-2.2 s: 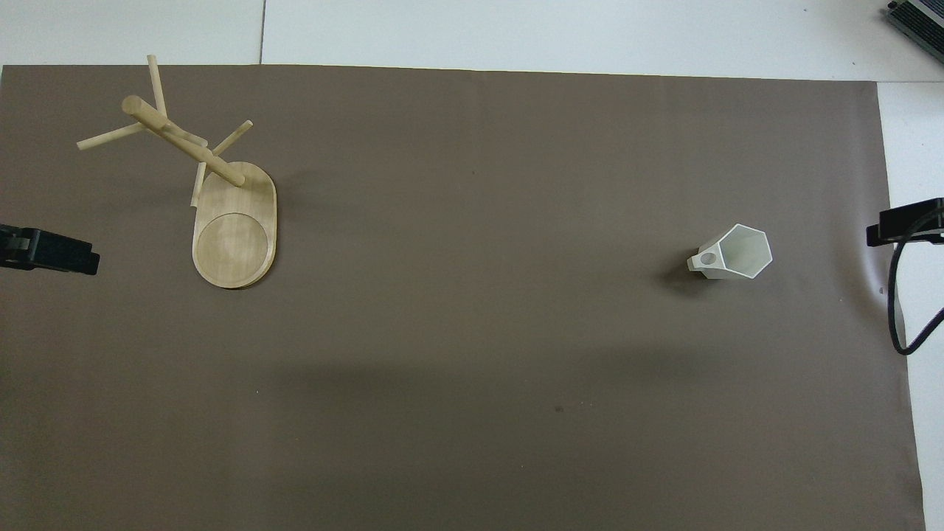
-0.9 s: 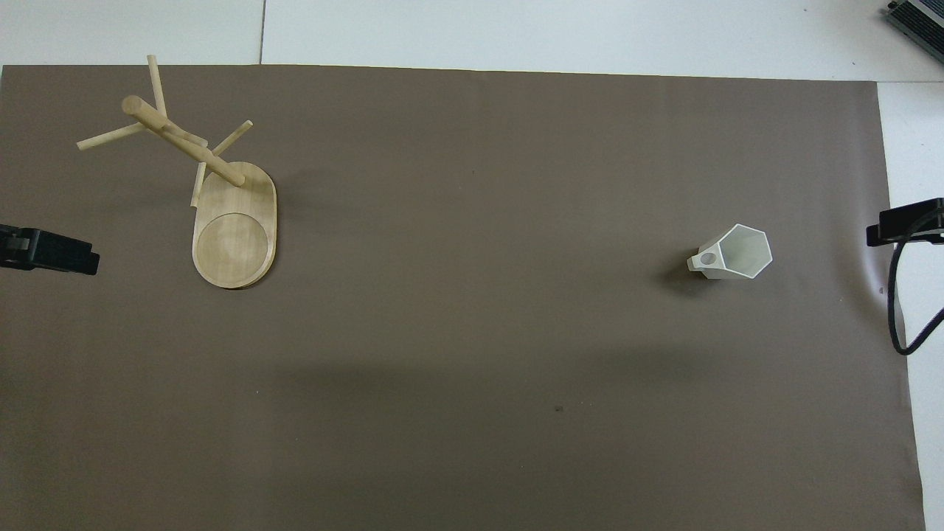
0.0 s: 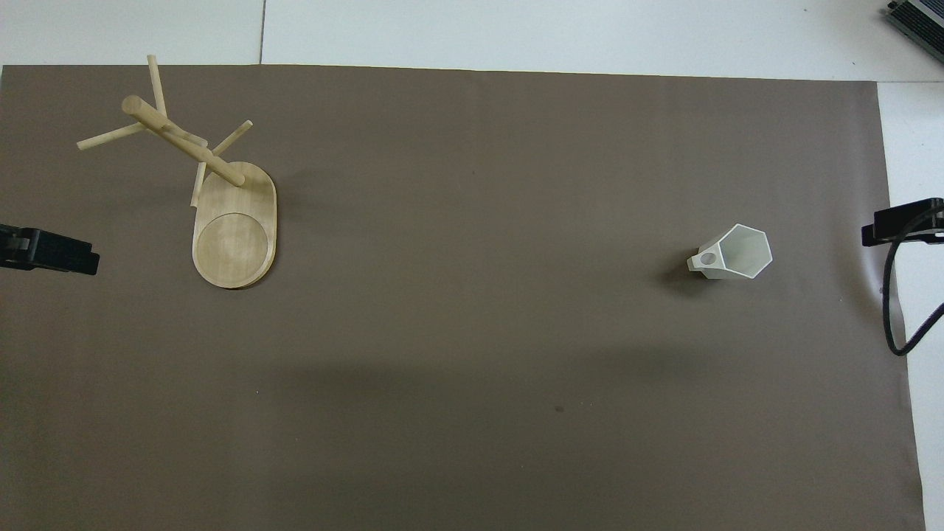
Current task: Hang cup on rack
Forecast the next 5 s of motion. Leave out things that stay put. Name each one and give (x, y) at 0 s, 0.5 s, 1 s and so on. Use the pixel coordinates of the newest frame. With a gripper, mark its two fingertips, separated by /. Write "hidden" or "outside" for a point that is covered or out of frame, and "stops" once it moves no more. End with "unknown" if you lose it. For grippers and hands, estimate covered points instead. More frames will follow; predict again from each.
robot's right gripper: outside/(870, 236) outside/(870, 236) outside/(870, 236) (941, 227)/(862, 221) (907, 219)/(834, 214) (845, 219)/(783, 215) (801, 223)/(744, 221) (792, 239)/(737, 236) (796, 253)/(744, 246) (785, 257)/(748, 252) (770, 256)/(759, 255)

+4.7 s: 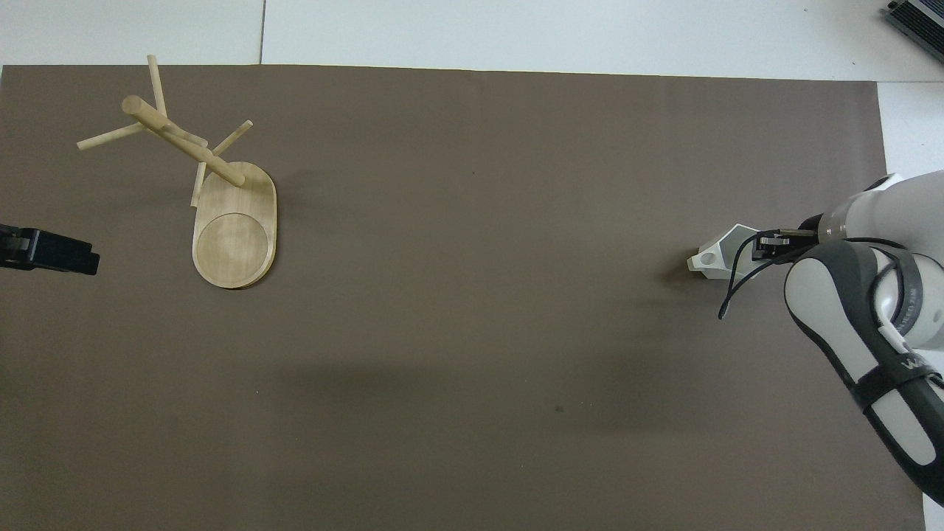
white faceted cup: (733, 254) (734, 251) (738, 247) (751, 244) (752, 246) (701, 256) (620, 275) (528, 276) (473, 261) (424, 276) (384, 297)
robot's left gripper: (85, 265)/outside (85, 265)/outside (85, 265)/outside (85, 265)/outside (85, 265)/outside (94, 268)/(5, 272) (157, 330)/(75, 361) (233, 323)/(194, 399) (264, 267)/(263, 352) (290, 245)/(297, 328) (338, 258)/(342, 342)
robot's right gripper: (777, 257)/(753, 254) (767, 256)/(762, 255) (769, 255)/(766, 254) (789, 245)/(786, 244) (794, 255)/(790, 255) (759, 268)/(756, 267) (691, 277)/(688, 276) (585, 296)/(582, 295) (510, 279)/(507, 277) (464, 287)/(462, 285) (436, 318)/(433, 316)

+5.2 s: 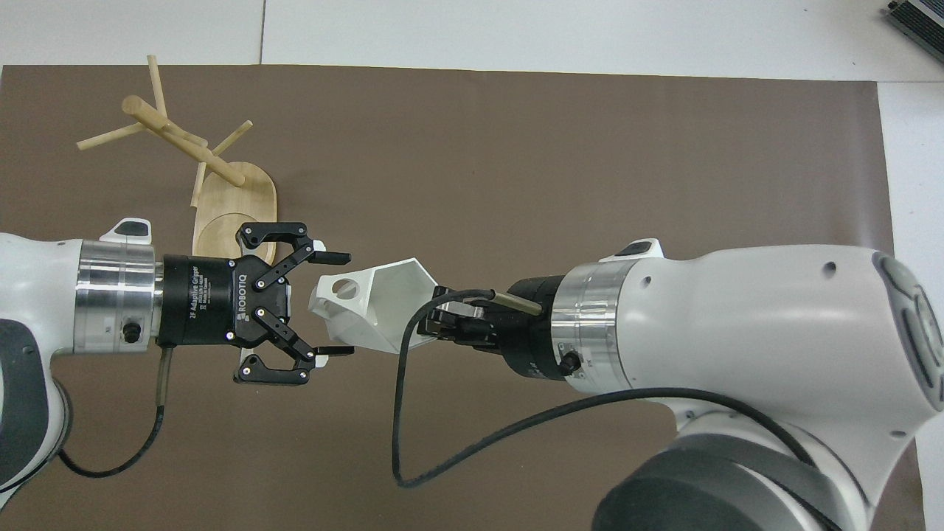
white faceted cup: (376, 305) (376, 305) (376, 305) (376, 307) (376, 310) (365, 310) (327, 279) (302, 245) (292, 218) (271, 189) (250, 169)
robot's left gripper: (344, 261)/(347, 346) (350, 271)/(352, 354) (359, 284)/(360, 348) (359, 286)/(360, 347) (360, 289)/(360, 350) (344, 296)/(345, 354) (289, 269)/(303, 317) (266, 234)/(291, 270) (254, 214)/(284, 244) (231, 198)/(265, 223) (224, 189)/(260, 212)
robot's right gripper: (428, 325)/(425, 324) (428, 325)/(425, 324) (428, 325)/(425, 324) (429, 325)/(425, 324) (451, 332)/(407, 315) (468, 336)/(400, 309) (474, 328)/(405, 307) (534, 280)/(469, 273) (638, 242)/(576, 250) (754, 218)/(692, 235) (833, 208)/(769, 232)

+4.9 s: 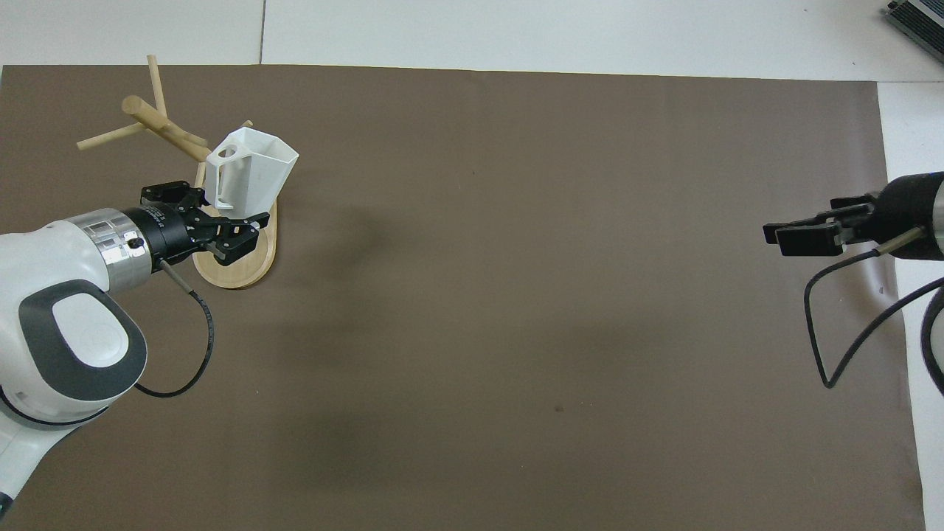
white faceted cup: (251, 171) (245, 158) (234, 151) (225, 148) (214, 144) stops
robot's left gripper: (225, 192)/(261, 215) (219, 179)/(256, 199) (208, 176)/(246, 192) (205, 175)/(243, 188) (200, 172)/(239, 183) (199, 173)/(238, 182) (180, 160)/(234, 173) (129, 153)/(188, 179) (57, 139)/(118, 189) (56, 146)/(86, 221) (71, 151)/(58, 228)
robot's right gripper: (824, 209)/(760, 231) (887, 207)/(824, 234) outside/(885, 236) outside/(894, 227) outside/(897, 234) (923, 248)/(853, 239) (905, 246)/(835, 239) (899, 248)/(829, 242) (923, 250)/(851, 244) outside/(868, 242) outside/(880, 239)

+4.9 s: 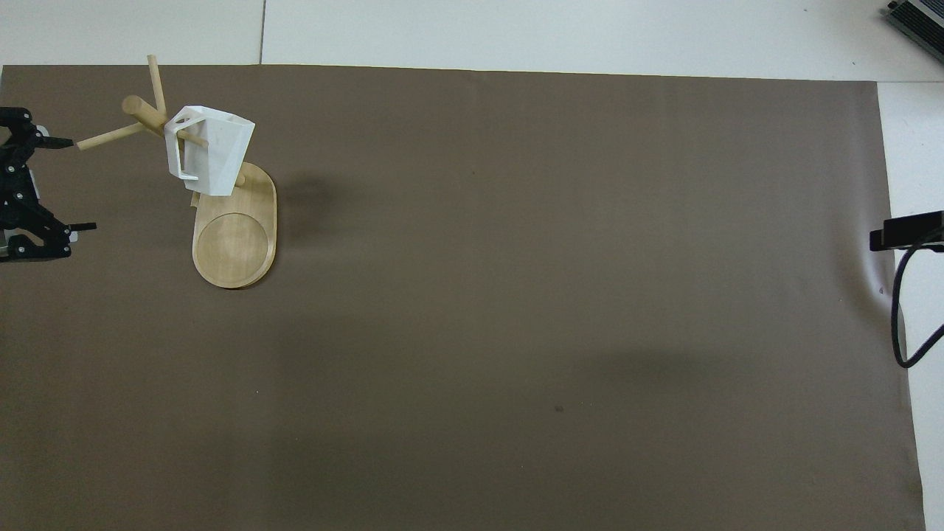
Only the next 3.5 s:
robot's left gripper: (69, 150)/(63, 228) (92, 171)/(39, 222) (131, 226)/(51, 242) (107, 250)/(18, 251) (107, 250)/(18, 252) (116, 263)/(28, 263) stops
robot's right gripper: outside/(881, 239) outside/(873, 240) outside/(869, 242) outside/(869, 242) outside/(867, 241) stops

